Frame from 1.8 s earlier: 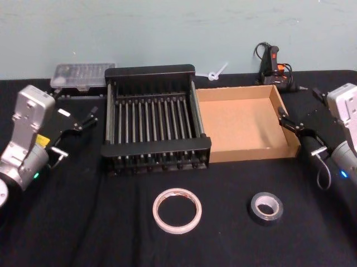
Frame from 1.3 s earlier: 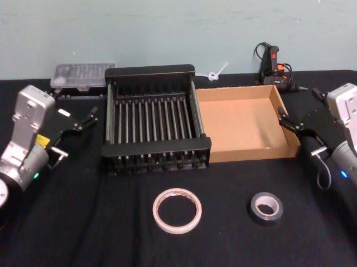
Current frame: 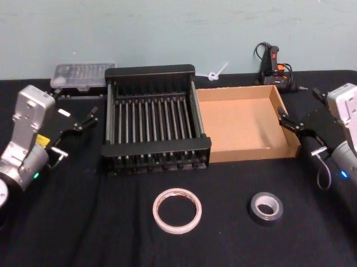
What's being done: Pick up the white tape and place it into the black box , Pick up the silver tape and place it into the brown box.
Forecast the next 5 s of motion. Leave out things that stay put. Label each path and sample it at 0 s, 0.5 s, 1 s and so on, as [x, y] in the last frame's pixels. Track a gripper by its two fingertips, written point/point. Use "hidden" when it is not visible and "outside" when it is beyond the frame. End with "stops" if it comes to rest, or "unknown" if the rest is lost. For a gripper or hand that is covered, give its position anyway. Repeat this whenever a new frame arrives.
robot's right gripper: [283, 107]/[316, 92] [281, 106]/[313, 91] [273, 117]/[305, 104] [267, 147]/[298, 134] [262, 179]/[292, 165] [264, 196]/[293, 181] [265, 201]/[293, 185] [265, 200]/[293, 185] [264, 201]/[292, 185] [264, 200]/[292, 185] [269, 198]/[286, 188]

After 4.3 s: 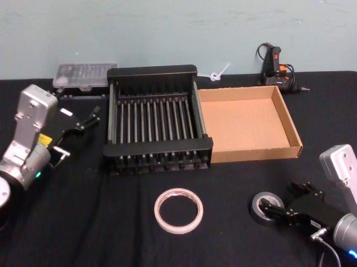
silver tape roll: [268, 209] [269, 207] [270, 205] [271, 204] [264, 195] [264, 156] [257, 121] [250, 104] [247, 103] [244, 111] [243, 120]
robot's right gripper: [264, 200]/[292, 185] [267, 198]/[288, 187] [273, 196]/[283, 190] [276, 195]/[282, 192] [271, 186]/[276, 182] [270, 146]/[275, 143] [265, 108]/[270, 104] [255, 91]/[260, 88] [250, 96]/[255, 94] [249, 96]/[256, 94] [242, 98]/[261, 90]

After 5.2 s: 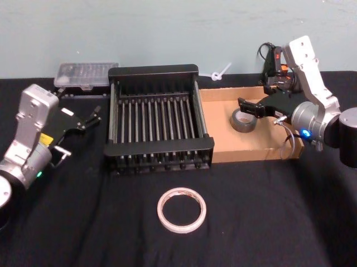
robot's right gripper: [240, 100]/[264, 90] [239, 100]/[265, 89] [241, 101]/[268, 88] [245, 122]/[273, 107] [236, 158]/[261, 138] [207, 180]/[228, 156] [185, 185]/[204, 159] [175, 196]/[193, 170] [175, 203]/[193, 177] [176, 206]/[194, 180] [176, 207]/[194, 181]

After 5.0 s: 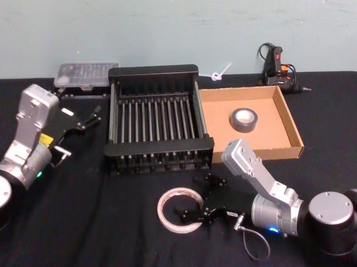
white tape roll: [180, 211] [180, 211] [180, 211] [179, 212] [179, 214] [178, 200] [177, 175] [176, 144] [171, 119] [167, 102] [167, 104]
robot's right gripper: [176, 207]/[194, 181] [177, 206]/[194, 182] [181, 200]/[190, 187] [186, 195]/[188, 192] [185, 194]/[187, 191] [182, 181]/[184, 178] [185, 152]/[187, 149] [186, 117]/[188, 114] [184, 93]/[187, 90] [179, 85]/[182, 83] [179, 91]/[182, 89]

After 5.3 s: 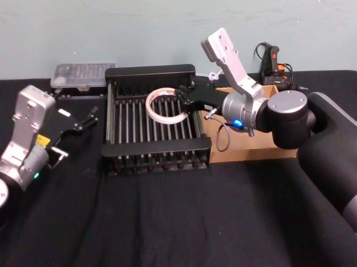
white tape roll: [167, 106] [171, 126] stops
robot's right gripper: [180, 91]/[182, 89] [176, 93]/[184, 87] [170, 97]/[189, 83] [168, 98]/[191, 82] [183, 84]/[208, 68] [216, 82]/[244, 66] [249, 88]/[280, 74] [263, 106]/[295, 93] [264, 111]/[296, 99] stops

